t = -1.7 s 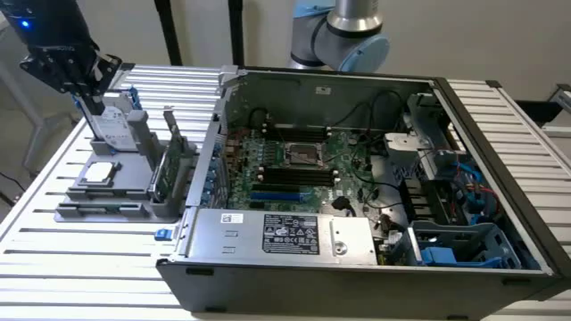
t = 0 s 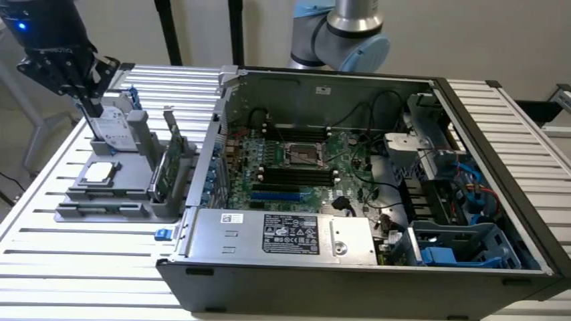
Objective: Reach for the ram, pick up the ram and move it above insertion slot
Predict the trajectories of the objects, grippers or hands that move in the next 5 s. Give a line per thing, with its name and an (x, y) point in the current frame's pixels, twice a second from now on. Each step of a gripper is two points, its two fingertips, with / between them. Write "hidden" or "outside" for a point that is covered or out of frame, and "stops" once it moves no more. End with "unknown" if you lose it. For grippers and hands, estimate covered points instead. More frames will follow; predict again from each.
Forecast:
gripper: (99, 114)/(99, 114) (93, 123)/(93, 123) (86, 133)/(86, 133) (80, 141)/(80, 141) stops

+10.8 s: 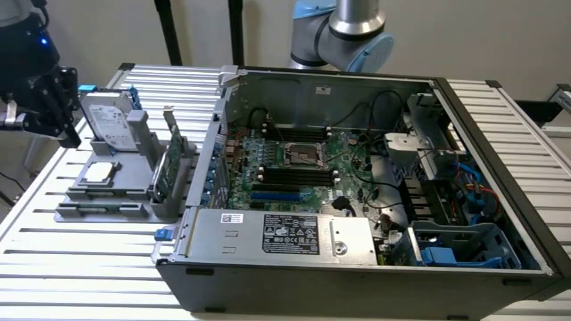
gripper: (74, 146)/(74, 146) (74, 147)/(74, 147) (74, 147)/(74, 147) (76, 142)/(71, 152) (77, 143)/(71, 156) (77, 147)/(71, 161) (77, 152)/(71, 165) (78, 156)/(73, 169) (81, 160)/(76, 173) (84, 164)/(78, 177) (86, 167)/(81, 180)

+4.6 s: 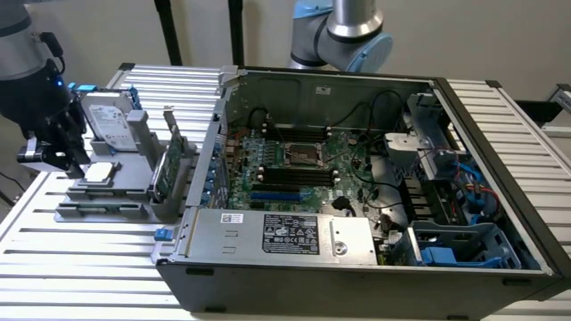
gripper: (84, 164)/(79, 177) (87, 168)/(81, 181) (89, 172)/(83, 185) (91, 176)/(85, 189) (93, 179)/(88, 192) (95, 183)/(90, 196) (97, 186)/(92, 199) (100, 189)/(94, 202) (101, 194)/(95, 207) (101, 197)/(96, 210) (102, 199)/(97, 212)

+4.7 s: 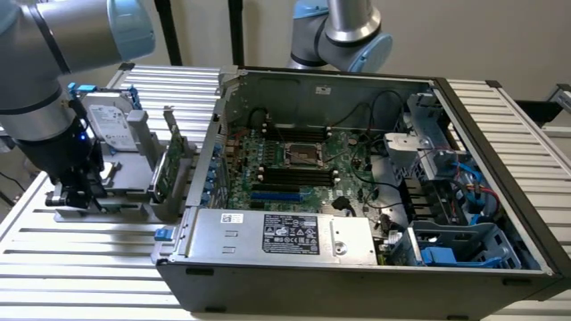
green RAM stick: (101, 210) (101, 210) (101, 210) (101, 210) (101, 210) (101, 210) (101, 210) (101, 210) (101, 210) (99, 207) (95, 201)
gripper: (101, 198)/(96, 211) (103, 200)/(98, 213) (106, 202)/(101, 215) (107, 202)/(103, 215) (108, 203)/(103, 216) (107, 206)/(105, 212) (106, 208)/(106, 210) (106, 208)/(106, 210) (106, 208)/(106, 210) (105, 207)/(104, 208) (102, 202)/(101, 204)

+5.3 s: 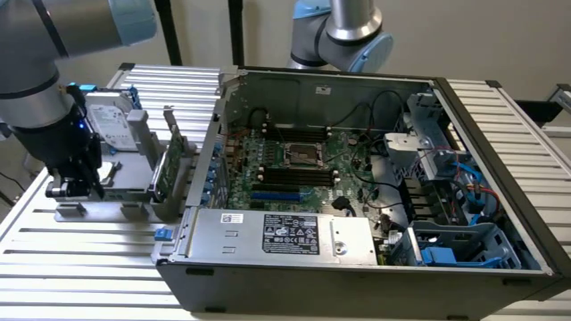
green RAM stick: (92, 197) (85, 190) (82, 182) (81, 174) (88, 165) (96, 155) (106, 145) (118, 135) (134, 130) (152, 129) (170, 128)
gripper: (99, 197)/(98, 199) (93, 190)/(92, 192) (87, 183)/(87, 185) (88, 174)/(87, 176) (95, 166)/(95, 168) (105, 156)/(104, 158) (116, 146)/(115, 148) (128, 135)/(127, 137) (145, 129)/(144, 131) (163, 128)/(163, 130) (181, 128)/(181, 130)

